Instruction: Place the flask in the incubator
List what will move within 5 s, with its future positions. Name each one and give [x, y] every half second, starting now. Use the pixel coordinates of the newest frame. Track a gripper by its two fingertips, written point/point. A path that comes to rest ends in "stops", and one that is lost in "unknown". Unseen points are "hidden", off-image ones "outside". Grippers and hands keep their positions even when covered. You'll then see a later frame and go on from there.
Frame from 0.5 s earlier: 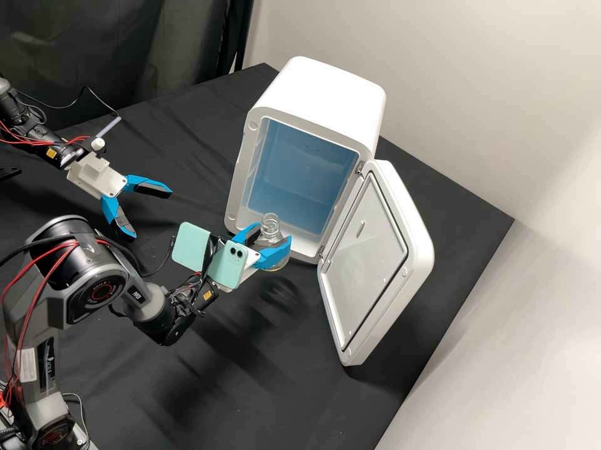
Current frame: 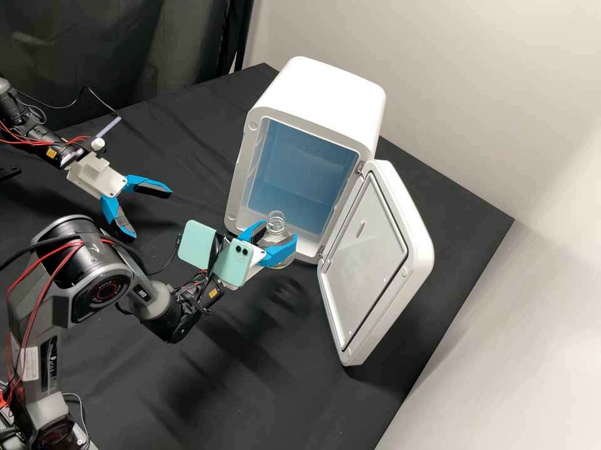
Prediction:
clear glass flask: [277, 242] [282, 232] [287, 222] [290, 211] [290, 205] [292, 200] [292, 198] [295, 195] stops
right gripper: [268, 221]/[297, 236] [272, 212]/[301, 226] [277, 203]/[306, 216] [281, 193]/[309, 205] [280, 188]/[308, 198] [282, 185]/[311, 196] [281, 184]/[309, 194] [285, 181]/[312, 190] [289, 177]/[314, 187] [292, 177]/[316, 186] [291, 180]/[315, 191]

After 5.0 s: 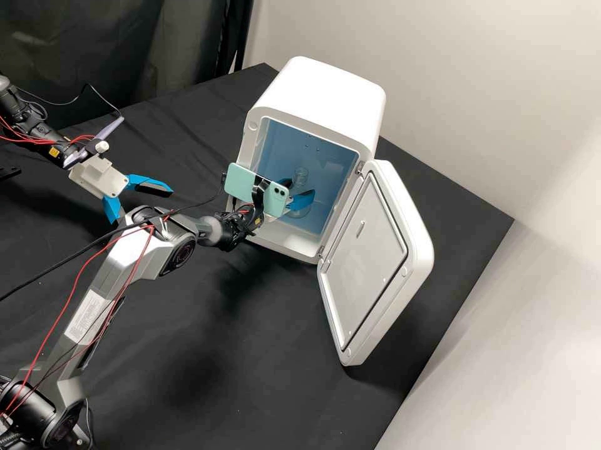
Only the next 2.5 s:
right gripper: [291, 180]/[315, 191] [289, 180]/[316, 194] [286, 181]/[317, 196] [282, 183]/[321, 203] [276, 181]/[324, 209] [273, 183]/[323, 215]

